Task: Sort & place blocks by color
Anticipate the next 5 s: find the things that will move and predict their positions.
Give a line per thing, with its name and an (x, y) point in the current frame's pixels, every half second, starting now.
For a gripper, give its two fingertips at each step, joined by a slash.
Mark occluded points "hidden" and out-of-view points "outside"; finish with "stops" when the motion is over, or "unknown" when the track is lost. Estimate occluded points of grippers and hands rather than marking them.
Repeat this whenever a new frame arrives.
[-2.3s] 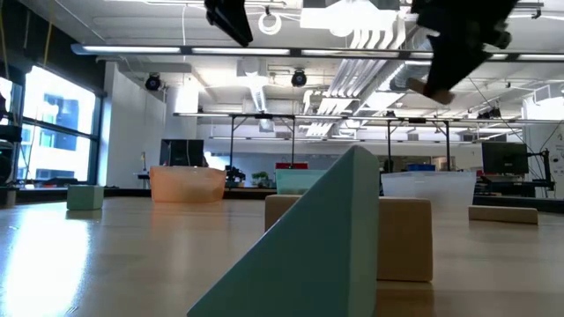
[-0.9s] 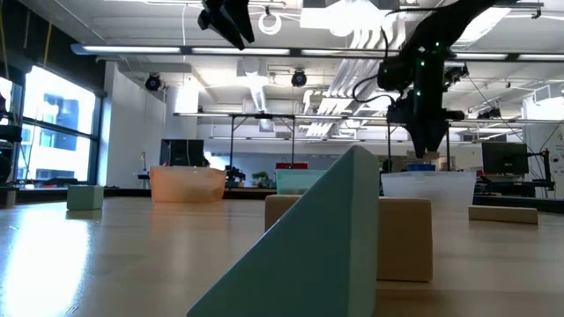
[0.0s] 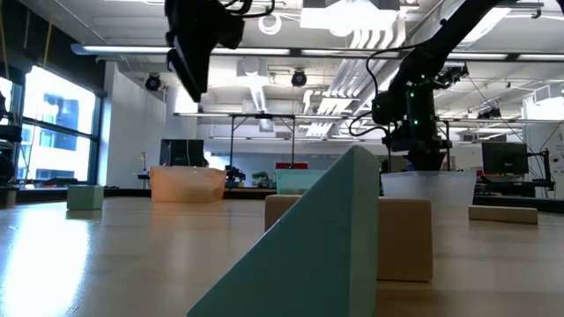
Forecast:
green cube: (85, 197) (85, 197) (85, 197) (85, 197) (85, 197) (85, 197) (86, 197) (167, 168) (210, 147) hidden hidden
robot's left gripper: (199, 102)/(204, 95) (154, 132)/(154, 128) (117, 143)/(109, 140) (100, 168)/(89, 167) (100, 179)/(88, 178) (99, 202)/(86, 202) (93, 208)/(86, 209) (175, 176)/(174, 176) (214, 150)/(218, 150) (201, 170)/(206, 170) (198, 172)/(205, 173)
robot's right gripper: (426, 186)/(430, 185) (422, 180)/(430, 178) (415, 163)/(424, 162) (413, 163)/(424, 162) (411, 160)/(423, 160) (403, 150)/(416, 151) (385, 112)/(398, 114) (369, 77)/(381, 85) (354, 61)/(367, 74) (356, 51)/(370, 65) (418, 32)/(435, 47)

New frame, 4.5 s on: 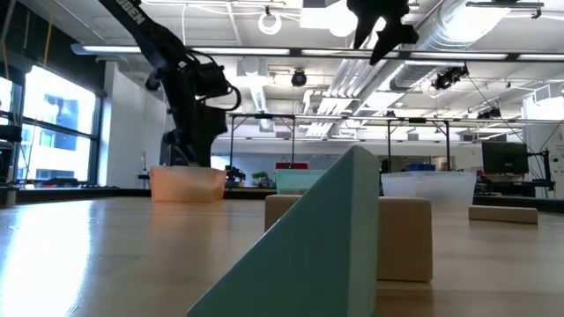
flat wooden block: hidden hidden hidden hidden hidden hidden hidden hidden hidden (444, 164) (329, 129)
robot's left gripper: (201, 170)/(206, 170) (198, 172)/(205, 173) (196, 160)/(206, 162) (200, 146)/(212, 142) (207, 140)/(218, 133) (188, 128)/(196, 119) (177, 123)/(185, 112) (188, 127)/(197, 118) (204, 134)/(212, 130) (209, 139)/(214, 138) (214, 141)/(218, 140)
robot's right gripper: (356, 51)/(370, 65) (418, 32)/(435, 47) outside/(464, 20) outside outside outside outside outside outside (458, 177)/(450, 177) (332, 136)/(334, 138)

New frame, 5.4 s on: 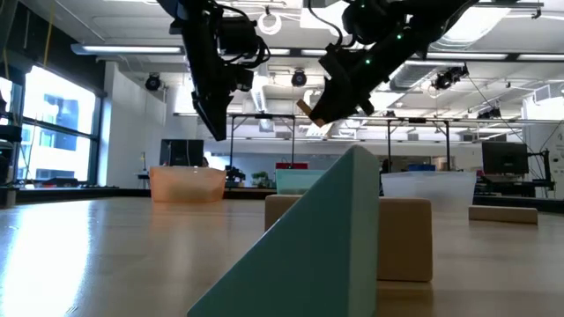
flat wooden block: (311, 113) (306, 129) (302, 158) (302, 164) hidden hidden hidden hidden hidden hidden hidden
robot's left gripper: (219, 140)/(223, 140) (218, 140)/(222, 140) (218, 140)/(222, 140) (218, 140)/(222, 140) (220, 140)/(224, 137) (231, 132)/(230, 123) (262, 93)/(259, 70) (273, 48)/(268, 7) (308, 96)/(308, 54) (337, 138)/(346, 100) (327, 221)/(331, 220)
robot's right gripper: (312, 120)/(316, 122) (304, 134)/(309, 136) (305, 162)/(310, 163) (304, 168)/(312, 169) (303, 146)/(317, 152) (313, 89)/(326, 99) (324, 42)/(336, 56) (327, 23)/(337, 40) (332, 21)/(344, 39) (336, 25)/(348, 41) (338, 28)/(351, 44)

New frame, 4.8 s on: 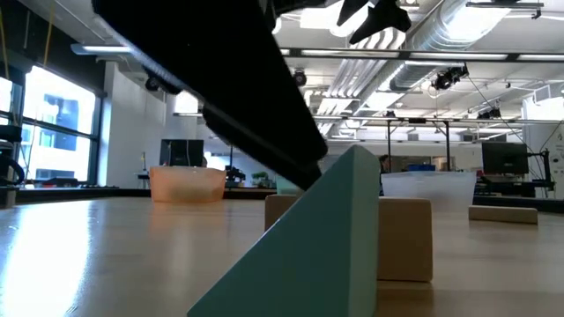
rectangular wooden block: (348, 239) (348, 239) (368, 235) (365, 169) (354, 116) (340, 78) (340, 57) (342, 41) (343, 31) (352, 44) (380, 86)
robot's left gripper: (330, 193)/(336, 177) (328, 224)/(336, 229) (332, 261)/(333, 269) (337, 207)/(338, 206) (340, 127)/(343, 124) (330, 87)/(332, 85) (332, 64)/(335, 63) (333, 50)/(337, 51) (334, 42)/(338, 43) (332, 42)/(338, 45) (315, 59)/(325, 64)
robot's right gripper: (338, 28)/(350, 43) (339, 28)/(351, 44) (339, 29)/(351, 44) (342, 28)/(352, 44) (344, 18)/(354, 37) (346, 14)/(356, 36) (339, 21)/(352, 40) (337, 24)/(350, 43) (339, 30)/(346, 40) (343, 37)/(350, 45) (386, 82)/(394, 84)

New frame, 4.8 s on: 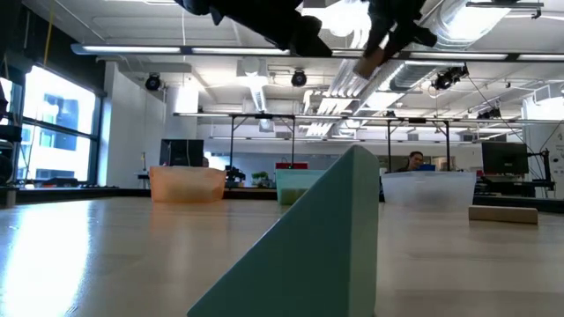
rectangular wooden block: (368, 63) (397, 119) (412, 159) (416, 173) hidden hidden hidden hidden hidden hidden hidden
robot's left gripper: (321, 50)/(331, 54) (307, 74)/(317, 78) (294, 91)/(304, 95) (266, 93)/(275, 96) (243, 89)/(251, 92) (240, 90)/(247, 93) (215, 105)/(222, 106) (206, 108)/(216, 103) (179, 110)/(187, 109) (174, 109)/(182, 109) (167, 108)/(176, 109)
robot's right gripper: (366, 59)/(374, 65) (396, 117)/(403, 116) (412, 158)/(418, 157) (411, 173)/(417, 172) (414, 161)/(423, 159) (373, 119)/(386, 125) (342, 95)/(355, 105) (314, 67)/(327, 81) (302, 41)/(316, 61) (301, 48)/(315, 66) (317, 113)/(333, 122)

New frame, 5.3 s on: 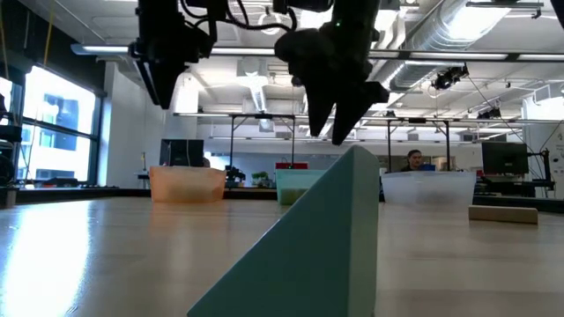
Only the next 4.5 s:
small orange-tan block: hidden hidden hidden (307, 184) (304, 162) (299, 141) (295, 142) hidden hidden hidden
robot's left gripper: (158, 105)/(165, 109) (150, 104)/(156, 111) (151, 106)/(155, 113) (160, 111)/(163, 115) (165, 112)/(168, 115) (167, 113)/(171, 116) (189, 114)/(196, 114) (197, 113)/(204, 113) (206, 112)/(214, 110) (206, 112)/(213, 110)
robot's right gripper: (318, 135)/(336, 143) (318, 173)/(347, 177) (317, 208)/(346, 208) (321, 204)/(333, 205) (295, 158)/(305, 159) (301, 144)/(308, 144) (298, 157)/(304, 157) (305, 176)/(312, 178) (304, 171)/(317, 175) (313, 124)/(325, 124)

